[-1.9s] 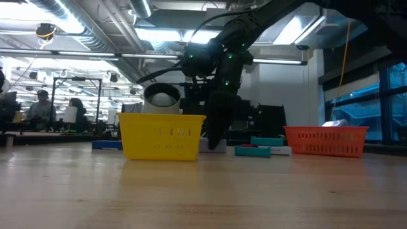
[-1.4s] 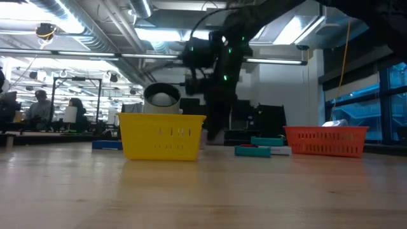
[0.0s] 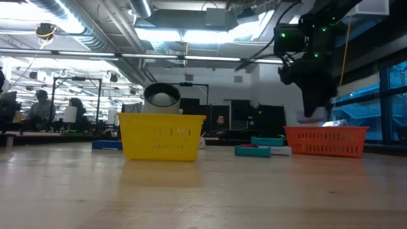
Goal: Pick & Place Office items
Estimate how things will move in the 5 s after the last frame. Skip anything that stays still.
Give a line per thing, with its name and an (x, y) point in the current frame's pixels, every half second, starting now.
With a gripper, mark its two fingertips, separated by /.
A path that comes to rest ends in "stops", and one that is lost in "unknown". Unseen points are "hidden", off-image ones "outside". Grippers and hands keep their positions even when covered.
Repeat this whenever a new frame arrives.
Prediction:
pale grey box: (312, 116) (312, 124) stops
robot's left gripper: outside outside (126, 4)/(125, 1) (118, 30)/(116, 26) (118, 84)/(116, 84) (156, 108)/(156, 109) (158, 115)/(158, 115) (157, 129)/(157, 129) (160, 131)/(160, 131) (160, 135)/(160, 135) (167, 138)/(167, 138)
robot's right gripper: (306, 117)/(311, 121) (293, 112)/(302, 118) (254, 89)/(259, 100) (231, 42)/(240, 62) (233, 21)/(242, 44) (234, 17)/(244, 40) (235, 16)/(246, 37) (235, 13)/(245, 35) (235, 12)/(245, 34) (235, 11)/(245, 33) (237, 6)/(246, 30)

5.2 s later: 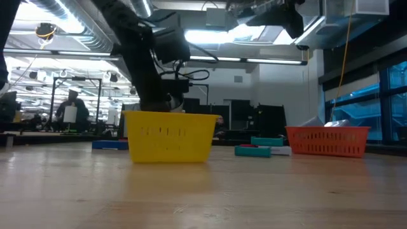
pink plug adapter: hidden hidden hidden hidden hidden (190, 61) (196, 14) (213, 0) (221, 1) (225, 1) (235, 8)
robot's left gripper: (167, 135)/(167, 135) (154, 104)/(153, 104) (164, 118)/(156, 119) (168, 139)/(161, 142) (172, 138)/(169, 142) (184, 103)/(184, 103) (194, 24)/(193, 16) (217, 3)/outside outside outside (221, 2)/outside
robot's right gripper: (237, 1)/(245, 25) outside/(243, 15) outside/(241, 11) outside/(241, 10) outside/(242, 10) outside/(243, 6) outside outside outside outside outside

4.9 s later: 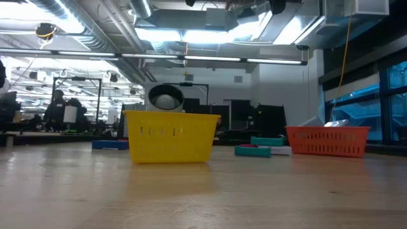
pale grey box: (312, 126) (312, 126) (312, 126) (312, 126) (313, 126) (317, 126) (320, 125) stops
pink plug adapter: (229, 1) (260, 40) (292, 79) (305, 95) (314, 108) (321, 117) (324, 119) (328, 120) stops
orange basket: (328, 141) (328, 141) (328, 141) (328, 141) (329, 141) (334, 141) (337, 141) stops
robot's left gripper: outside (168, 33)/(162, 23) (144, 27)/(139, 20) (142, 41)/(137, 34) (143, 41)/(138, 34) (144, 40)/(138, 32) (147, 38)/(142, 30) (146, 42)/(143, 36) (137, 61)/(139, 56) (130, 53)/(130, 46) (133, 50)/(132, 42)
robot's right gripper: outside (230, 7)/(234, 15) (294, 84)/(301, 85) (299, 90)/(309, 92) (307, 113)/(317, 112) (312, 122)/(324, 119) (303, 113)/(320, 110) (249, 77)/(265, 87) (217, 88)/(230, 98) (194, 111)/(205, 114) (189, 108)/(205, 114)

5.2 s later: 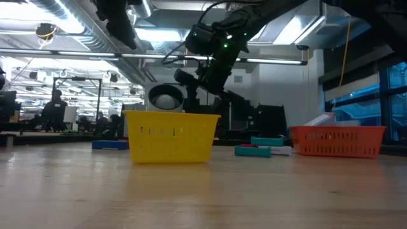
small white adapter: hidden hidden hidden hidden hidden (233, 118) (266, 91) (288, 86) (298, 114) (307, 117) (304, 122)
robot's left gripper: (134, 49)/(134, 40) (135, 45)/(132, 34) (142, 24)/(138, 10) (145, 12)/outside (145, 8)/outside (143, 2)/outside (131, 4)/outside outside outside outside outside
robot's right gripper: (187, 113)/(205, 120) (190, 127)/(212, 133) (190, 142)/(214, 147) (191, 143)/(213, 149) (197, 146)/(208, 149) (211, 132)/(220, 132) (254, 97)/(261, 95) (284, 91)/(295, 93) (292, 121)/(305, 123) (299, 122)/(312, 123) (288, 118)/(312, 121)

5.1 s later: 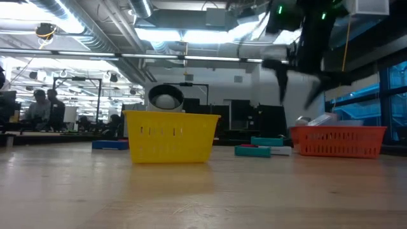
teal box: (267, 141) (267, 141) (266, 141) (262, 141) (260, 141) (260, 141) (260, 141) (258, 140) (238, 118) (225, 28) (225, 8)
white and red box: (274, 150) (274, 150) (273, 150) (268, 151) (267, 151) stops
robot's left gripper: (139, 1)/outside (109, 51)/(99, 42) (136, 3)/outside outside outside outside outside outside outside outside (189, 2)/outside
robot's right gripper: (281, 107)/(304, 112) (260, 69)/(273, 80) (267, 126)/(273, 122) (264, 140)/(272, 136) (252, 118)/(266, 120) (245, 128)/(261, 130) (251, 141)/(265, 140) (255, 148)/(265, 148) (235, 124)/(244, 126) (214, 18)/(222, 29) (220, 13)/(228, 19)

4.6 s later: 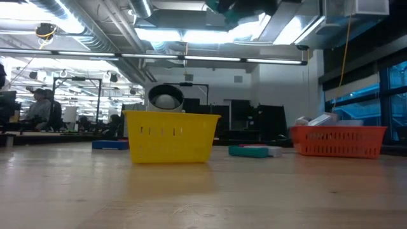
teal box: (224, 9) (225, 8) (224, 7) (221, 7) (216, 8) (214, 8) (196, 23) (153, 31) (148, 24) (164, 83) (176, 135)
robot's left gripper: outside (194, 5)/outside (202, 8)/outside (209, 14)/outside (214, 18)/(218, 6) (213, 14)/(215, 9) (201, 29)/(203, 26) (154, 36)/(155, 33) (153, 30)/(151, 25) (167, 73)/(165, 69) (174, 89)/(171, 82)
robot's right gripper: (218, 14)/(225, 24) (221, 13)/(228, 18) (219, 13)/(226, 16) (215, 13)/(222, 15) (215, 13)/(221, 15) (214, 12)/(221, 15) outside/(218, 5) (238, 14)/(246, 17) (250, 5)/(262, 11) (252, 2)/(265, 10) (252, 0)/(265, 9)

